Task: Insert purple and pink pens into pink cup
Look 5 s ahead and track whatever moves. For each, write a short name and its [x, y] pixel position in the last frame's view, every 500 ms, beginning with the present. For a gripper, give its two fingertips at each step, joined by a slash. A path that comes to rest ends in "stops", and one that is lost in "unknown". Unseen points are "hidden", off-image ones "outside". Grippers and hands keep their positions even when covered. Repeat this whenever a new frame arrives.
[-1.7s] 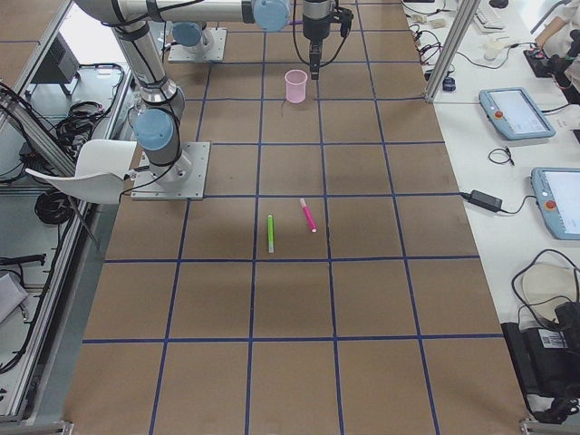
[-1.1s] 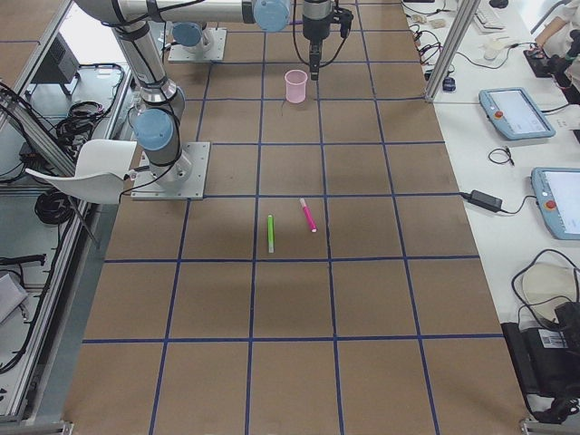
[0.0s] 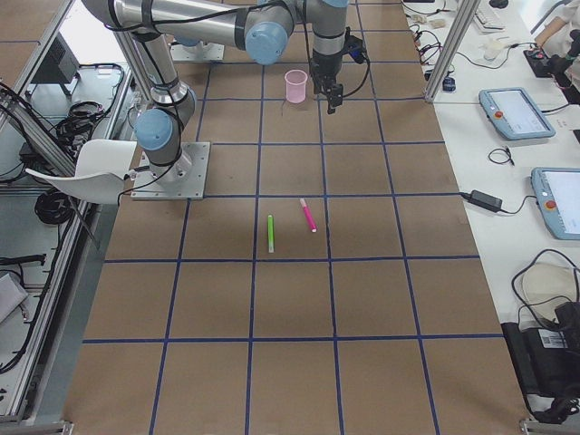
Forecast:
pink pen: [308, 215] [308, 215] [308, 215] [308, 215] [308, 215] [308, 215] [308, 215] [308, 215] [309, 215] [310, 208] [313, 170]
left gripper: [331, 113]/[320, 100] [335, 143]/[318, 131] [340, 173]/[316, 161] [344, 202]/[314, 192] [338, 209]/[310, 205] [331, 214]/[307, 217] [320, 219]/[297, 224] [317, 219]/[298, 224] [315, 219]/[302, 222] [314, 211]/[306, 213] [317, 173]/[309, 174]

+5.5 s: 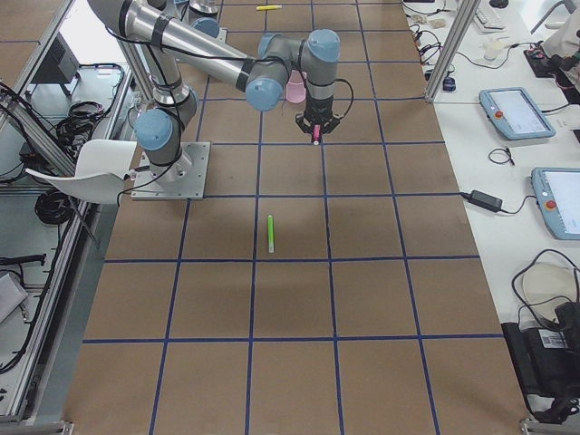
pink pen: [316, 132] [308, 110] [299, 87] [295, 78] [295, 81] [295, 84] stops
purple pen: hidden hidden hidden hidden hidden hidden hidden [332, 16] [324, 39] [318, 55] [312, 60]
left gripper: [320, 134]/[313, 134] [311, 111]/[304, 111] [303, 89]/[296, 89] [302, 77]/[292, 76] [308, 74]/[291, 73] [314, 72]/[291, 70] [323, 70]/[301, 65] [331, 68]/[310, 61] [316, 70]/[307, 61] [306, 71]/[304, 62] [306, 72]/[304, 63]
right gripper: outside outside outside outside outside outside outside [338, 14]/[337, 10] [332, 35]/[331, 31] [326, 50]/[325, 47] [321, 55]/[320, 52]

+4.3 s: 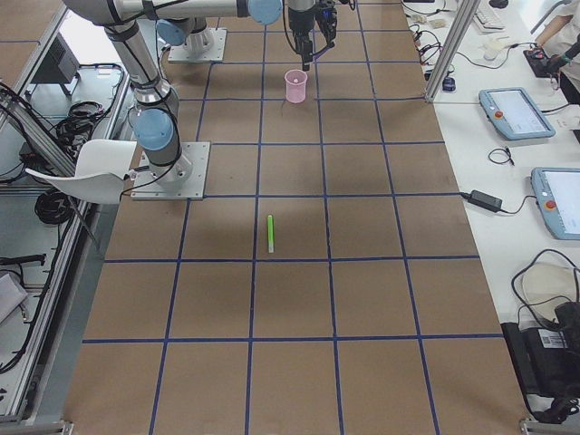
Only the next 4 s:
purple pen: [320, 53] [315, 58] [310, 63] [305, 69] [298, 81] stops
right gripper: [328, 48]/[327, 44] [323, 53]/[322, 49] [318, 58]/[318, 55] [314, 63]/[313, 60] [315, 68]/[313, 59] [318, 64]/[316, 55] [313, 41]/[311, 34] outside outside

